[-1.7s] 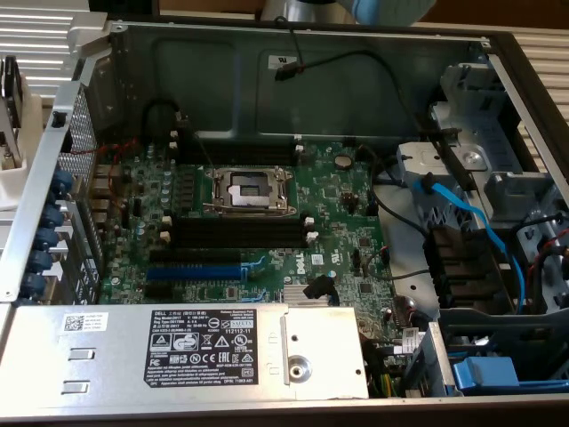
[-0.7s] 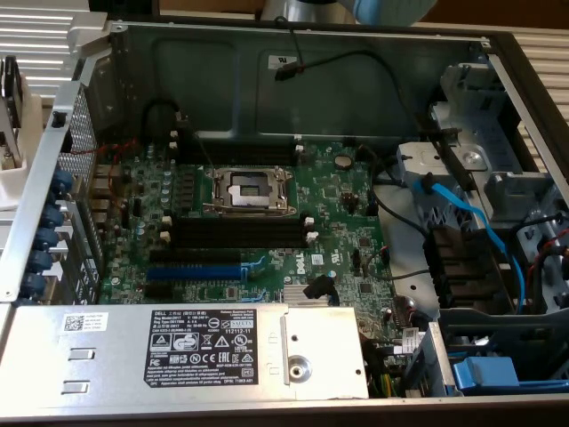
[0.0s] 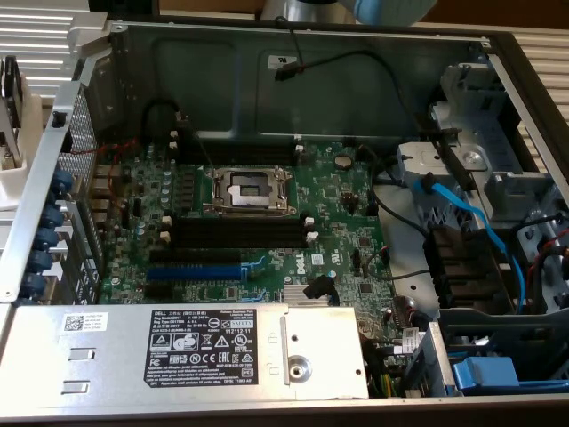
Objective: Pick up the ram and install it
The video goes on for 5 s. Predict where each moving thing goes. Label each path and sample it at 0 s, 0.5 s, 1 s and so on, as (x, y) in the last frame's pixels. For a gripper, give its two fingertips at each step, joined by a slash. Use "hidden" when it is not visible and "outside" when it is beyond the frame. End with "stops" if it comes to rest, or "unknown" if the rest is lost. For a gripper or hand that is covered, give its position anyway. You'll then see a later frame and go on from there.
green RAM stick: hidden hidden hidden hidden (6, 17) (16, 13) (25, 11) (34, 10) (49, 10) (69, 10) (96, 10)
gripper: outside outside outside outside outside outside outside outside outside/(25, 1) outside/(55, 1) outside/(85, 1)

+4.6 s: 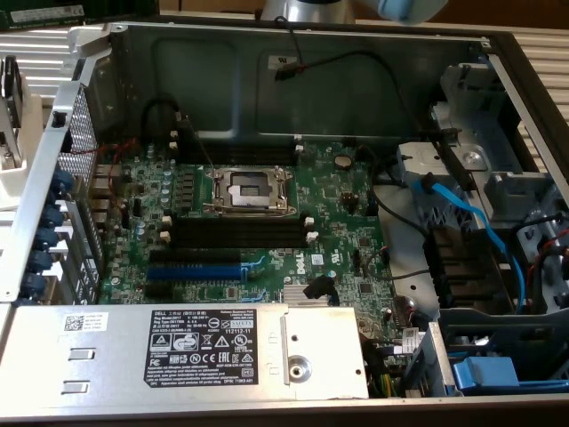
green RAM stick: (75, 10) (101, 10) (124, 10) (139, 10) (142, 9) (144, 9) (147, 9) (154, 9) (162, 10) (173, 13) (184, 15)
gripper: outside/(62, 1) outside/(91, 1) outside outside outside outside outside outside outside/(156, 1) (168, 4)/(168, 6) (187, 5)/(187, 6)

